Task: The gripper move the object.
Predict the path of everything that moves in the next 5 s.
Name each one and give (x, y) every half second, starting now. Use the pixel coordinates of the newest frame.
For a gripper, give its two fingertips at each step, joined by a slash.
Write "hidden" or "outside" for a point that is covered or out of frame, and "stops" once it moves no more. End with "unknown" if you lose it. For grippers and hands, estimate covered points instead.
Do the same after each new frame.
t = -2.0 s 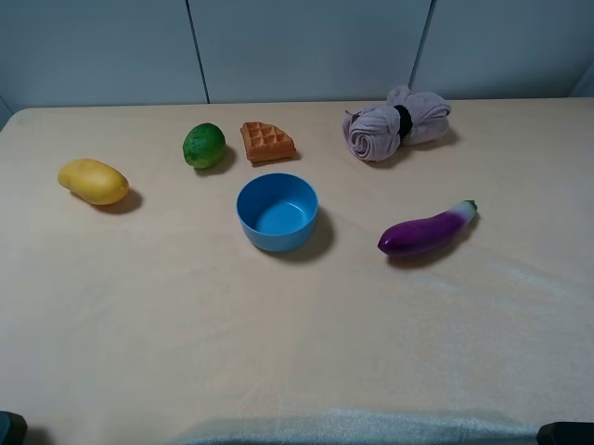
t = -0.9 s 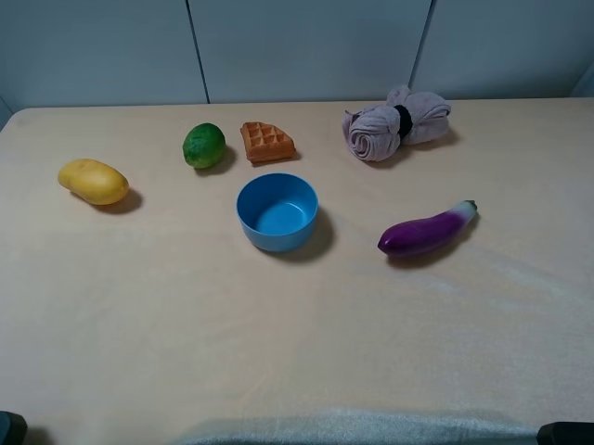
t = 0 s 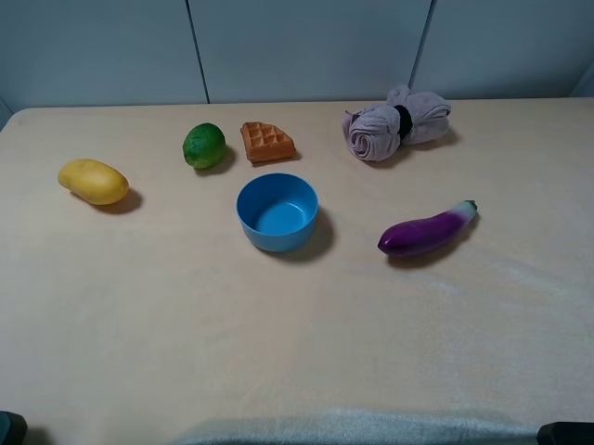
black robot gripper: outside outside outside outside outside (416, 45)/(481, 77) (400, 80)/(461, 109) (378, 93)/(435, 120) (369, 101)/(423, 127) (360, 107)/(410, 132) (357, 107)/(404, 134)

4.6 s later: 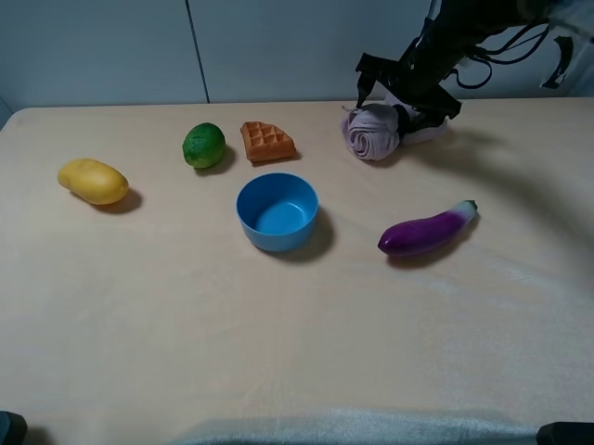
rolled lavender towel with black band: (395, 123) (393, 119) (390, 115) (390, 118) (389, 119) (388, 120) (394, 119) (416, 113) (436, 99) (382, 104) (273, 147)
black robot gripper: (358, 108)/(407, 133) (356, 107)/(403, 134) (355, 106)/(398, 135) (355, 111)/(395, 140) (365, 117)/(390, 137) (373, 121)/(391, 133) (384, 121)/(405, 129) (407, 114)/(433, 118) (426, 102)/(455, 100) (365, 114)/(396, 103) (257, 165)/(286, 147)

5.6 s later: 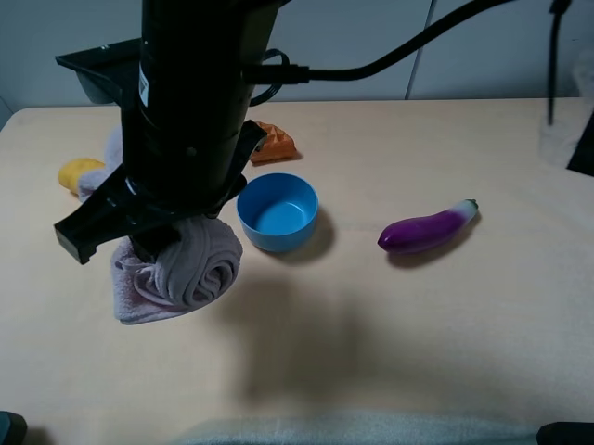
rolled lavender towel with black band: (158, 228) (136, 225) (143, 245) (151, 264) (158, 264) (166, 261) (173, 258) (180, 256) (189, 256) stops
black robot gripper: (152, 260)/(180, 232) (128, 255)/(155, 229) (137, 272)/(161, 247) (148, 287)/(168, 262) (159, 286)/(176, 261) (169, 282)/(184, 257) (176, 278)/(190, 253) (175, 281)/(198, 245) (171, 290)/(208, 234) (166, 285)/(209, 227) (188, 190)/(244, 133)

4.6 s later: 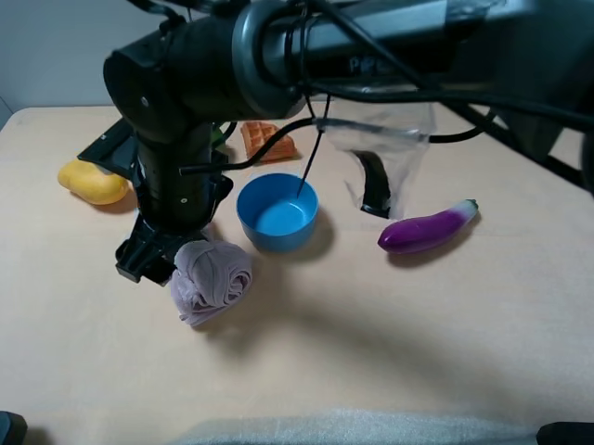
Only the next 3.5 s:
black robot gripper: (164, 283)/(209, 225) (193, 172)/(251, 115) outside outside outside outside outside outside

